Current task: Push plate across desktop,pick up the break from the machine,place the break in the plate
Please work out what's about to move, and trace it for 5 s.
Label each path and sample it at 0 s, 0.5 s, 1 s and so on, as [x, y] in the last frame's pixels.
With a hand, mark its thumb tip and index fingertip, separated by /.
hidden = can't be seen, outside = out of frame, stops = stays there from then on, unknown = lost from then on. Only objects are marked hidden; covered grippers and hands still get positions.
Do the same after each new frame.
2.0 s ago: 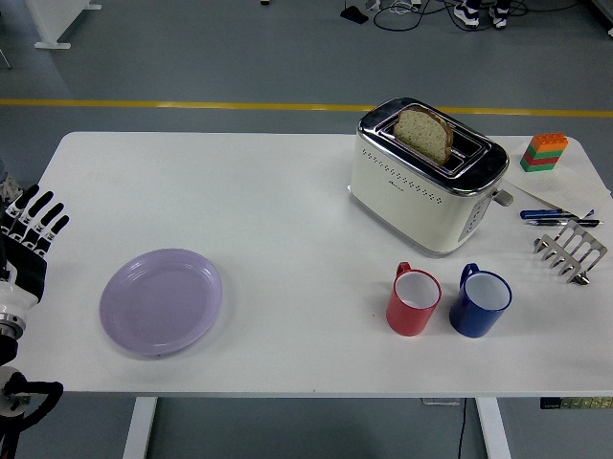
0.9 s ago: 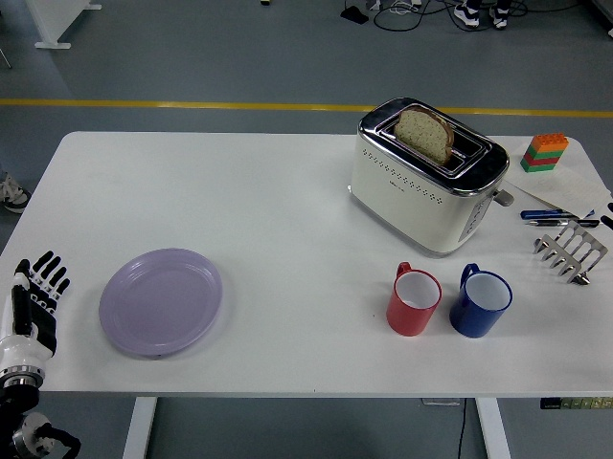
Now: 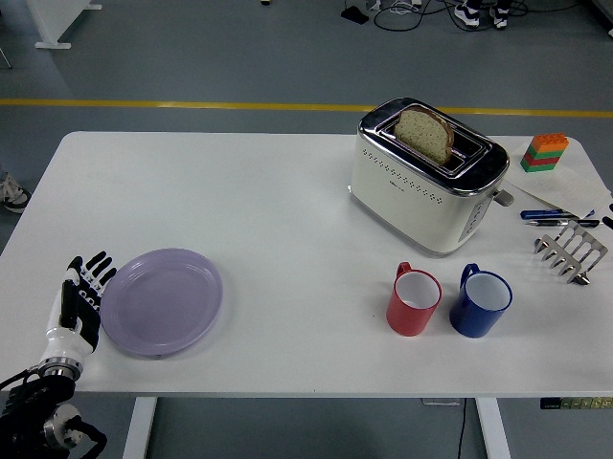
purple plate: [162, 302] [183, 303] [201, 304] [220, 305] [235, 307] [248, 310] [271, 312] [288, 313] [301, 317] [306, 318] [306, 318]
left robot hand: [79, 258]/[104, 252] [103, 255]/[130, 251] [119, 249]/[146, 245] [138, 247]/[165, 243] [152, 246]/[180, 242] [167, 249]/[194, 245] [189, 243]/[217, 240] [205, 242]/[235, 240] [221, 240]/[250, 239] [226, 233]/[256, 232] [190, 200]/[220, 197]

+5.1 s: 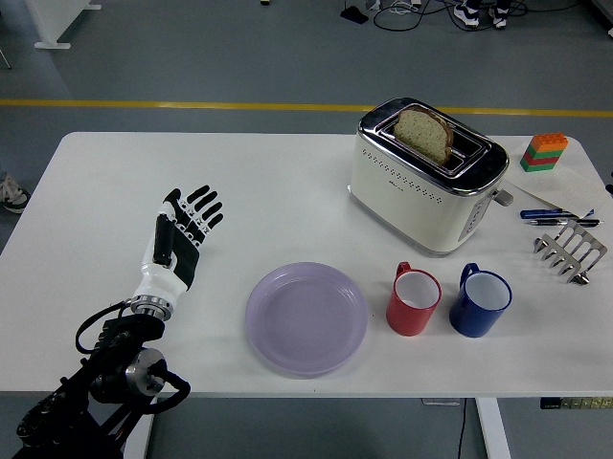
left robot hand: [178, 190]/[208, 186] [110, 217]/[143, 208] [79, 224]/[113, 212] [84, 224]/[119, 213] [88, 221]/[122, 209] [89, 216]/[124, 205] stops
right robot hand: outside [605, 102]/[602, 70] [508, 87]/[524, 52] [443, 102]/[459, 66] [406, 107]/[423, 75] [405, 98]/[424, 70] [428, 103]/[447, 78] [426, 118]/[444, 94] [420, 131]/[436, 110] [421, 136]/[437, 113] [428, 142]/[442, 118]

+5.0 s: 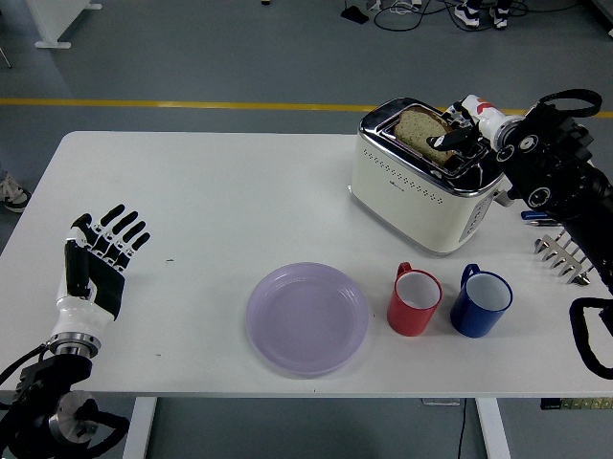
slice of bread: [421, 146] [420, 140] [412, 136] [403, 128] [395, 105] [389, 76] [366, 111] [348, 202] [329, 254] [313, 272] [297, 284]
left robot hand: [89, 215]/[123, 206] [88, 217]/[122, 207] [87, 219]/[122, 210] [88, 223]/[122, 214] [88, 224]/[123, 216] [89, 225]/[123, 217] [88, 226]/[122, 218] [87, 228]/[120, 218] [79, 227]/[113, 217] [52, 224]/[86, 211] [36, 223]/[70, 209]
right robot hand: [428, 142]/[442, 118] [428, 131]/[440, 108] [411, 123]/[420, 102] [390, 115]/[398, 92] [390, 85]/[400, 64] [401, 52]/[413, 33] [386, 89]/[401, 71] [368, 179]/[383, 162] [347, 231]/[361, 215] [333, 249]/[347, 235] [319, 262]/[334, 247]

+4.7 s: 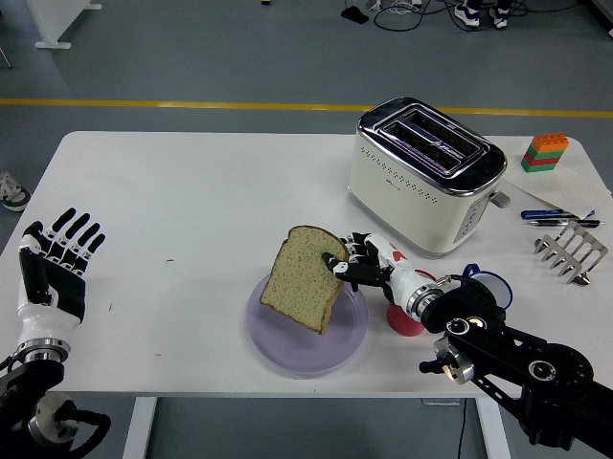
slice of bread: [304, 279] [293, 288] [290, 288] [290, 291] [299, 293] [302, 290] [304, 284] stops
right robot hand: [324, 256]/[338, 242] [316, 266]/[330, 251] [312, 267]/[326, 251] [309, 272]/[321, 252] [314, 278]/[322, 256] [314, 282]/[320, 252] [322, 259]/[327, 226] [336, 225]/[341, 189] [380, 178]/[385, 137] [451, 131]/[457, 90] [523, 95]/[533, 63]

